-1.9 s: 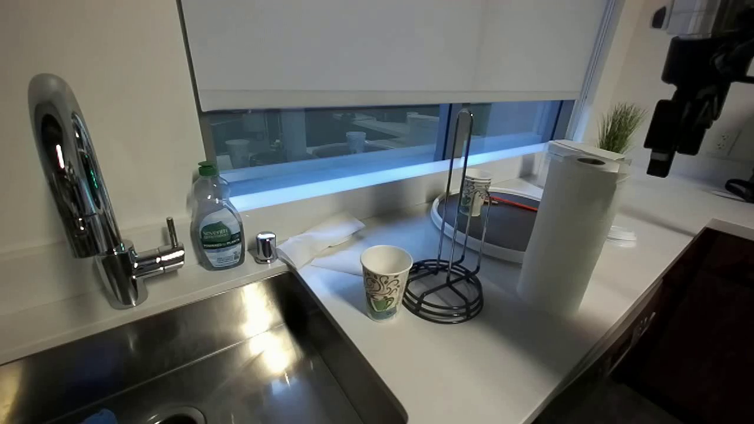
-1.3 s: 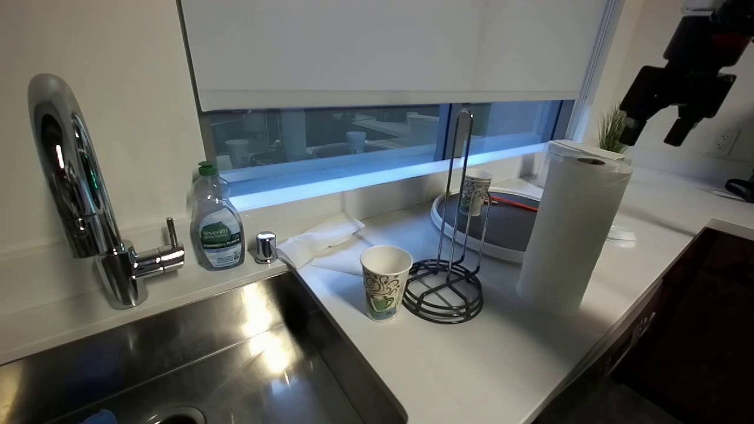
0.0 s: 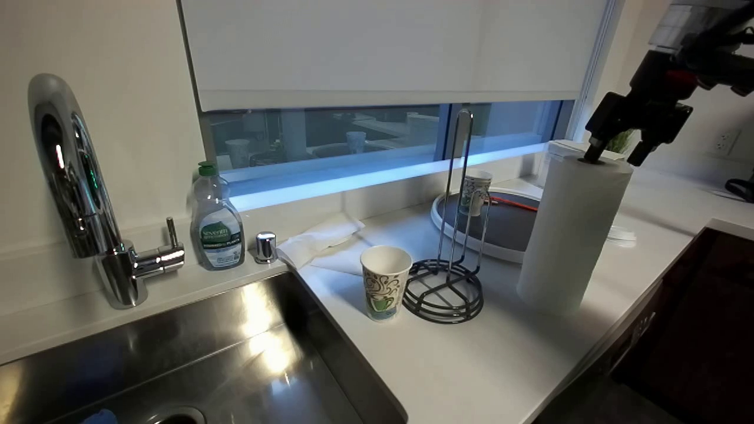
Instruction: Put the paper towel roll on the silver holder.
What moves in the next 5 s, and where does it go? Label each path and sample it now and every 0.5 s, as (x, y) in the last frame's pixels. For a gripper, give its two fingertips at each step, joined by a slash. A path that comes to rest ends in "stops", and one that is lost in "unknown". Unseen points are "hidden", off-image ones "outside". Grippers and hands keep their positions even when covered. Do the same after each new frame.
white paper towel roll: (571, 233) (571, 233) (568, 224) (559, 179) (555, 128) (546, 86) (523, 78) (515, 104) (517, 107) stops
black robot gripper: (588, 163)/(633, 165) (594, 165)/(623, 168) (598, 154)/(614, 155) (596, 103)/(610, 105) (603, 44)/(616, 46) outside outside (553, 11)/(565, 13) (556, 11)/(569, 13) stops

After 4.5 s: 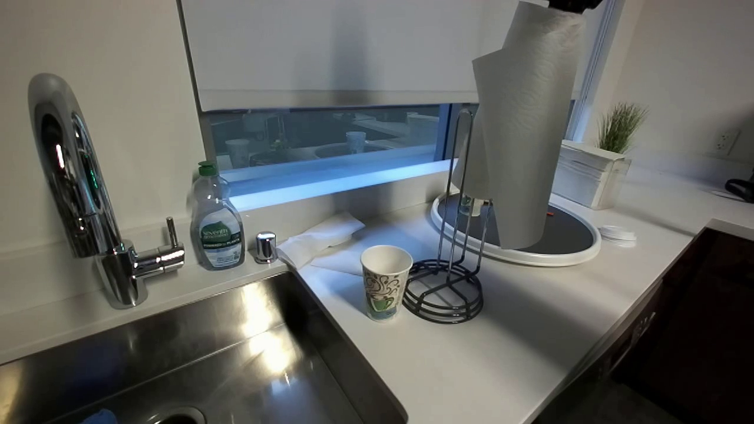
white paper towel roll: (520, 111) (523, 110) (527, 112) (527, 120) (519, 135) (515, 154) (513, 176) (511, 198) (506, 207) (512, 216) (521, 220)
silver wire paper towel holder: (451, 230) (451, 230) (451, 230) (452, 230) (452, 231) (455, 231) (458, 231) (462, 231) (464, 234) (465, 240) (465, 243)
black robot gripper: (558, 14)/(571, 16) (562, 10)/(574, 13) (564, 11)/(577, 14) (562, 20)/(575, 22) (551, 37)/(565, 39) (541, 59)/(555, 61) (532, 84)/(546, 86) (523, 109)/(537, 110) (510, 118)/(542, 121) (508, 111)/(549, 114) (514, 96)/(555, 100)

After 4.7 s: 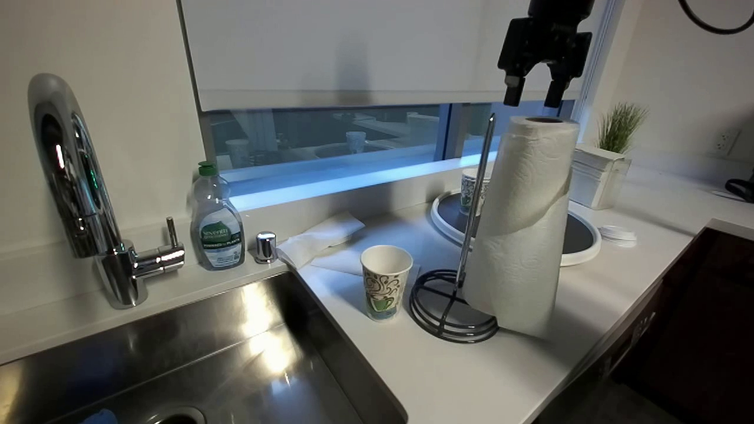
black robot gripper: (510, 105)/(551, 106) (518, 88)/(558, 95) (537, 100)/(558, 104) (551, 113)/(561, 112) (552, 127)/(560, 122) (545, 137)/(554, 131) (538, 141)/(548, 136) (536, 142)/(548, 138) (533, 140)/(550, 138) (530, 115)/(559, 118) (535, 85)/(571, 94)

